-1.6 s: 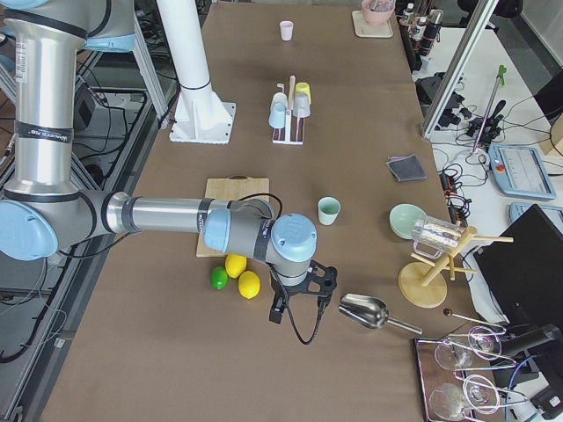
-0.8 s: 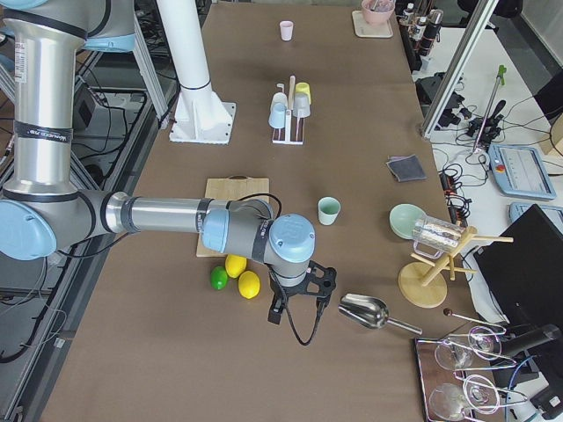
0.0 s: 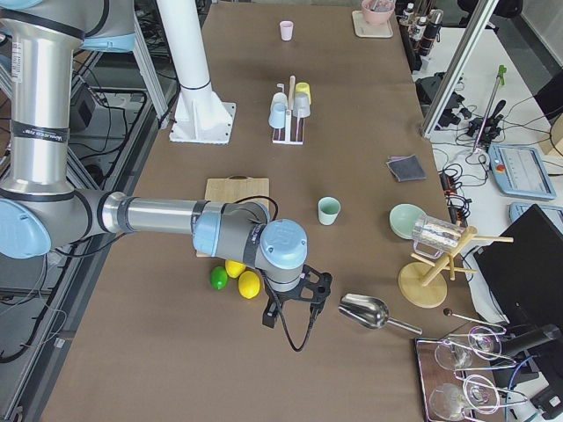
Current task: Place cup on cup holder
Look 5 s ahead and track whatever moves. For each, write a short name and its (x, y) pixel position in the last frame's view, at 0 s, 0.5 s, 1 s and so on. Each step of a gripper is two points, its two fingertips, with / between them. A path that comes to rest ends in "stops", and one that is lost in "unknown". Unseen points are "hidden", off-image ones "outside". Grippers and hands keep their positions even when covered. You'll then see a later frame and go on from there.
robot's left gripper: outside outside outside outside/(313, 2) (319, 3)/(309, 14) (317, 13)/(305, 23) (307, 25)/(294, 33) (299, 29)/(284, 33) (297, 29)/(282, 29) (295, 32)/(280, 30) (293, 31)/(278, 29)
robot's right gripper: (287, 286)/(274, 318) (292, 278)/(281, 310) (298, 262)/(290, 294) (302, 243)/(299, 273) (309, 224)/(307, 253) (316, 203)/(316, 230) (317, 191)/(320, 214) (320, 183)/(328, 203) (336, 182)/(348, 199) (343, 182)/(355, 200) (343, 184)/(357, 201)

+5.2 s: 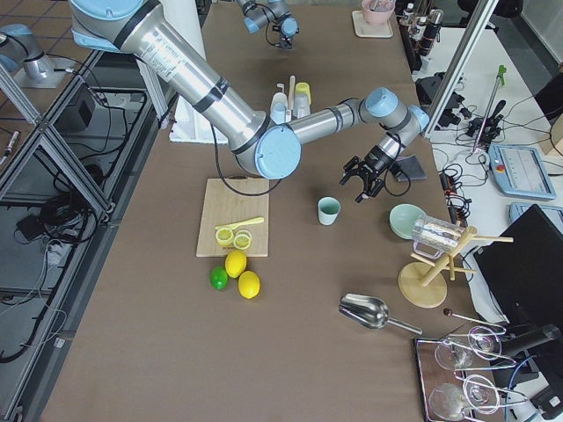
robot's left gripper: (292, 30)/(277, 28) (291, 30)/(276, 28) (291, 29)/(277, 27) (291, 29)/(277, 26) (291, 29)/(277, 27) (290, 29)/(279, 27) (296, 20)/(285, 18) (307, 14)/(296, 13) (315, 15)/(303, 17) (321, 11)/(309, 16) (321, 12)/(311, 19)
robot's right gripper: (341, 185)/(356, 201) (332, 187)/(348, 203) (329, 190)/(347, 204) (328, 194)/(346, 209) (328, 197)/(346, 211) (326, 198)/(344, 212) (322, 199)/(340, 213) (320, 201)/(338, 215) (318, 205)/(337, 218) stops

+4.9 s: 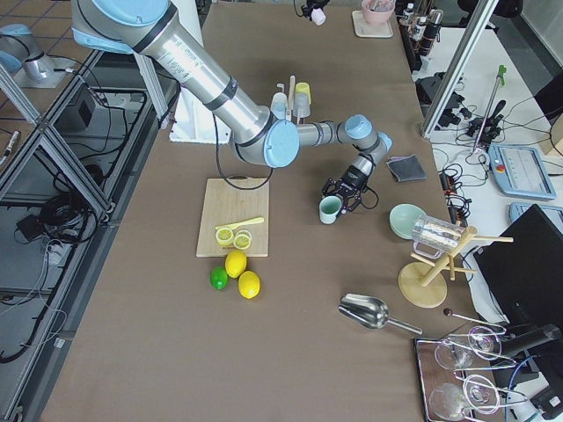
mint green cup: (330, 209) (339, 197) (349, 191) (360, 188) (363, 164) (362, 137) (358, 123) (354, 108) (345, 97) (333, 87) (324, 89)
pink cup: (318, 16) (322, 14) (327, 13) (332, 12) (324, 16) (310, 25) (296, 37) (283, 48) (278, 60) (281, 73) (281, 77)
robot's left gripper: (321, 13)/(311, 20) (324, 11)/(315, 18) (332, 17)/(323, 24) (337, 15)/(327, 22) (336, 12)/(325, 19) (315, 27)/(301, 31) (295, 38)/(280, 40) (286, 51)/(271, 53) (285, 65)/(269, 68) (288, 75)/(273, 77) (289, 78)/(274, 81)
robot's right gripper: (321, 207)/(335, 217) (328, 196)/(343, 205) (345, 189)/(360, 198) (357, 191)/(371, 200) (359, 156)/(374, 165) (359, 131)/(374, 139) (358, 119)/(373, 128) (347, 107)/(361, 117) (333, 93)/(346, 103) (325, 87)/(338, 95) (318, 90)/(332, 96)

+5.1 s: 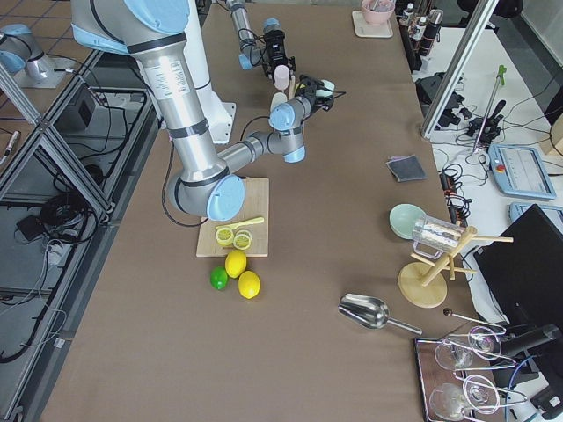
mint green cup: (323, 90) (316, 90) (310, 91) (308, 94) (306, 98) (304, 102) stops
pink cup: (281, 77) (281, 79) (281, 80) (281, 80) (281, 80) (281, 87) (281, 94) stops
robot's left gripper: (289, 79)/(274, 82) (289, 80)/(274, 83) (288, 81)/(273, 84) (288, 82)/(273, 85) (288, 81)/(272, 84) (289, 78)/(269, 82) (289, 78)/(269, 81) (289, 72)/(269, 75) (300, 61)/(281, 67) (310, 60)/(293, 66) (306, 40)/(293, 48)
robot's right gripper: (318, 90)/(332, 96) (311, 90)/(324, 96) (305, 91)/(319, 97) (302, 96)/(316, 101) (300, 97)/(313, 103) (296, 99)/(312, 105) (295, 99)/(314, 107) (299, 113)/(319, 120) (310, 143)/(330, 154) (322, 188)/(336, 209) (340, 239)/(343, 265)

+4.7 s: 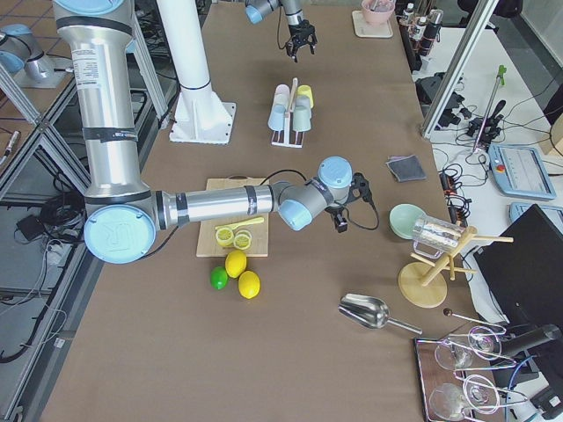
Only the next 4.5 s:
robot's left gripper: (312, 54)/(296, 61) (304, 36)/(293, 44) (303, 17)/(296, 25) outside outside outside outside outside outside outside
robot's right gripper: (329, 204)/(339, 227) (341, 250)/(342, 277) (335, 268)/(329, 296) (326, 281)/(318, 310) (323, 281)/(314, 311) stops

